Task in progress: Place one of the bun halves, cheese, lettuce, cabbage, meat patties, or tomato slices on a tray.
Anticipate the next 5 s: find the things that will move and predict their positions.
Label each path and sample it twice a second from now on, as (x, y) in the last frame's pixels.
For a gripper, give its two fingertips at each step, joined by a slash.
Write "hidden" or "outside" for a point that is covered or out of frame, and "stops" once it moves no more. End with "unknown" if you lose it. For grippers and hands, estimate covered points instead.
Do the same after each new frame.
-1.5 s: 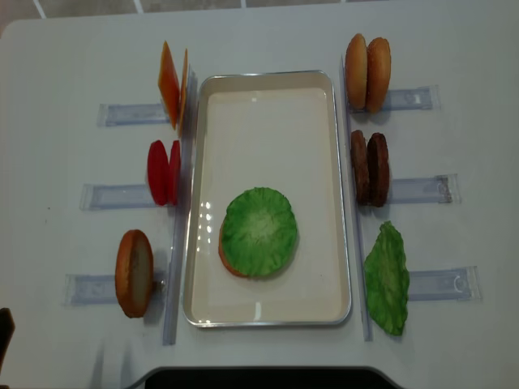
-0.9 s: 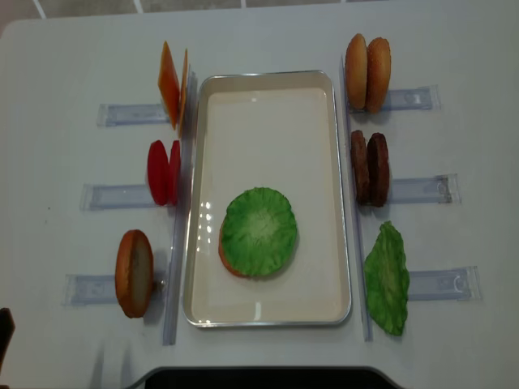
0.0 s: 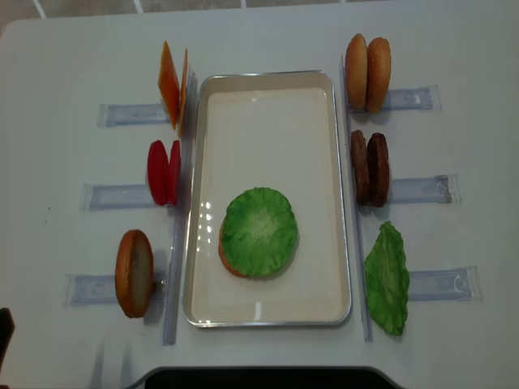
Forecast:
red tomato slice: (174, 173) (174, 173) (174, 173) (174, 173) (174, 173) (174, 173) (174, 173) (174, 173) (174, 173) (174, 173) (173, 160)
black robot gripper: outside outside outside (63, 120)/(35, 129) (100, 129)/(72, 136) (174, 146)/(148, 149) (181, 155)/(154, 157) (187, 164)/(157, 164) (187, 174)/(162, 174) (178, 175)/(168, 175) (173, 161)/(168, 160)

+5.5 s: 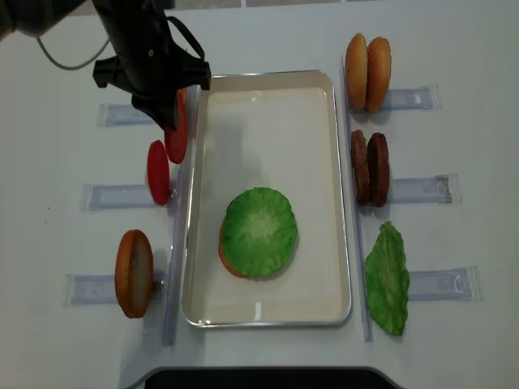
red tomato slice: (176, 128) (201, 131) (170, 217) (245, 204) (253, 210) (261, 216) (258, 221) (243, 222) (244, 224) (243, 228) (241, 233)
black robot gripper: (176, 130)/(170, 129) (200, 132)/(194, 131) (168, 218)/(163, 217) (240, 211)/(235, 213) (246, 214)/(241, 218) (252, 218)/(247, 222) (248, 222)/(244, 227) (234, 222)/(231, 227) (237, 222)/(231, 229) (240, 222)/(230, 234) (242, 221)/(228, 239)

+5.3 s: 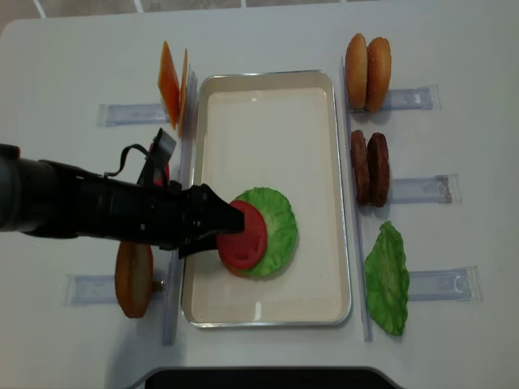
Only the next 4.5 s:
black robot gripper: (244, 221)/(227, 242) (241, 209)/(224, 231) (236, 184)/(215, 202) (211, 145)/(184, 157) (161, 96)/(126, 100) outside outside outside outside outside

